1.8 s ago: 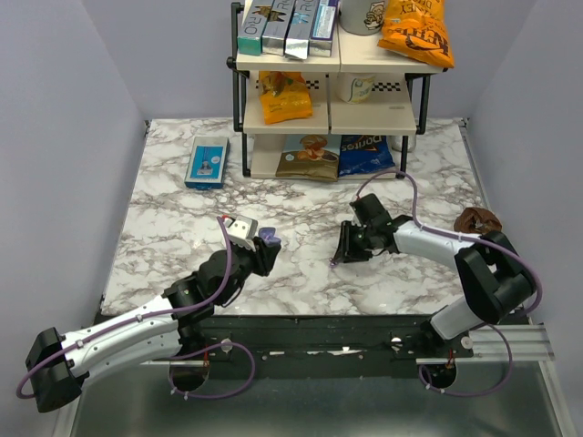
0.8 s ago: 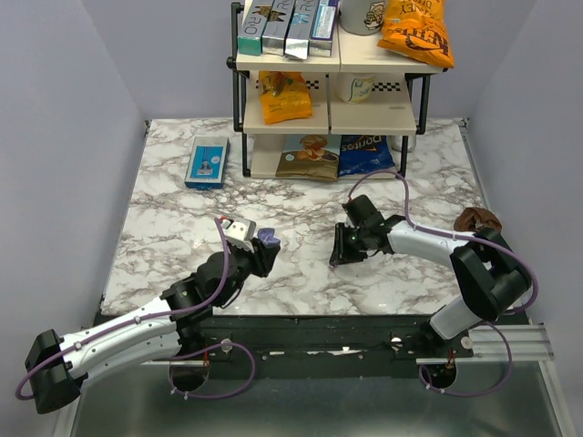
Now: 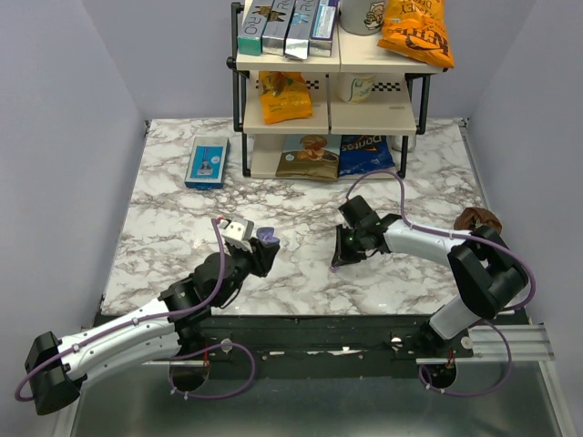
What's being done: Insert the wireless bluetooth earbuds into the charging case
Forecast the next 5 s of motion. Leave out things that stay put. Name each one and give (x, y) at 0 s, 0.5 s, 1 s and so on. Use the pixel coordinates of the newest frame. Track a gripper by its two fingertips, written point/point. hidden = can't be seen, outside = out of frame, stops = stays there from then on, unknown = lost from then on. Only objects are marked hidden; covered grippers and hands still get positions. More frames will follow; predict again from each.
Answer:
purple charging case: (267, 237) (267, 237) (281, 242) (309, 252) (320, 262) stops
purple earbud: (333, 267) (336, 259) (325, 251) (338, 259) (340, 267) (337, 271) (334, 269) (332, 268) (328, 267) stops
robot's left gripper: (270, 241)/(278, 244) (270, 241)/(278, 244) (282, 248)/(289, 252) (313, 256)/(316, 263) (322, 270)/(322, 278) (326, 268)/(325, 276) stops
robot's right gripper: (334, 264)/(336, 264) (335, 256)/(337, 256) (323, 239)/(324, 238) (336, 252)/(337, 250) (337, 263)/(338, 261) (334, 271)/(335, 269) (332, 270)/(332, 267) (330, 264)/(331, 262) (327, 265)/(327, 262) stops

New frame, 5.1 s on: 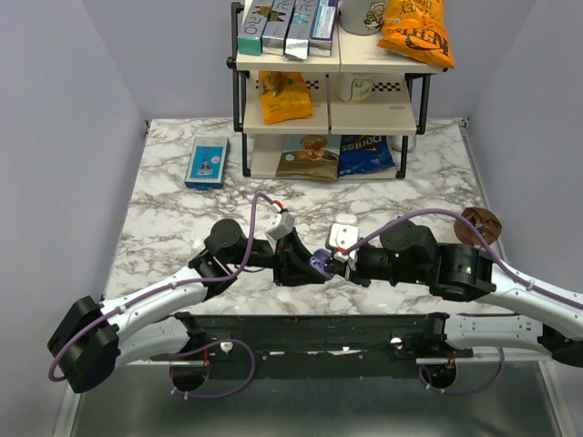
robot's right gripper: (325, 266)/(326, 261) (324, 267)/(325, 258) (322, 270)/(325, 255) (339, 246)/(344, 235) (335, 249)/(336, 248) (330, 253)/(330, 253) (327, 257)/(327, 257) (323, 266)/(327, 252) (330, 259)/(337, 242) (327, 262)/(334, 245) (326, 261)/(333, 244)

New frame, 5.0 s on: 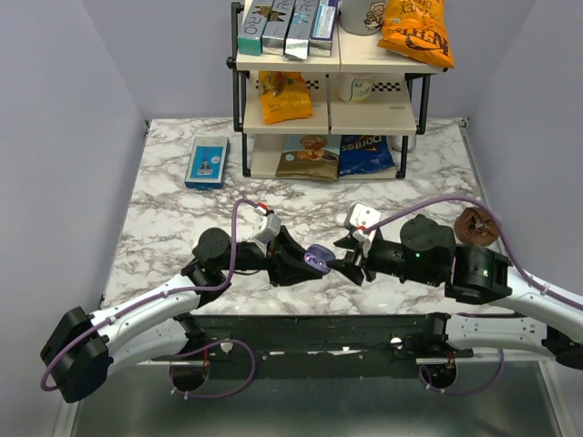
purple charging case: (319, 259) (319, 253) (319, 253) (318, 253) (316, 253) (316, 253) (316, 253) (315, 256) (314, 259) (312, 221) (308, 213)
robot's left gripper: (323, 264)/(323, 273) (324, 259)/(324, 267) (323, 259)/(323, 268) (322, 258)/(323, 267) (321, 259)/(321, 268) (321, 258)/(321, 267) (321, 258)/(321, 267) (322, 258)/(322, 268) (322, 258)/(322, 267) (314, 225)/(320, 228) (308, 216)/(315, 216)
robot's right gripper: (326, 261)/(334, 244) (330, 260)/(330, 260) (325, 262)/(325, 262) (325, 259)/(325, 259) (327, 254)/(327, 254) (334, 254)/(339, 243) (325, 230)/(331, 224) (322, 239)/(326, 233) (320, 245)/(326, 236) (345, 224)/(360, 219) (346, 228)/(361, 222)

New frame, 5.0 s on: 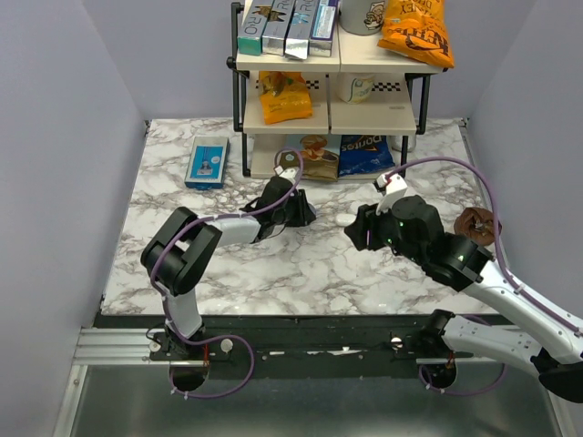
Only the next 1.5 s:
purple charging case: (308, 213) hidden hidden (291, 221)
robot's left gripper: (308, 216)/(315, 216) (303, 221)/(310, 221) (293, 222)/(307, 221) (245, 210)/(272, 205)

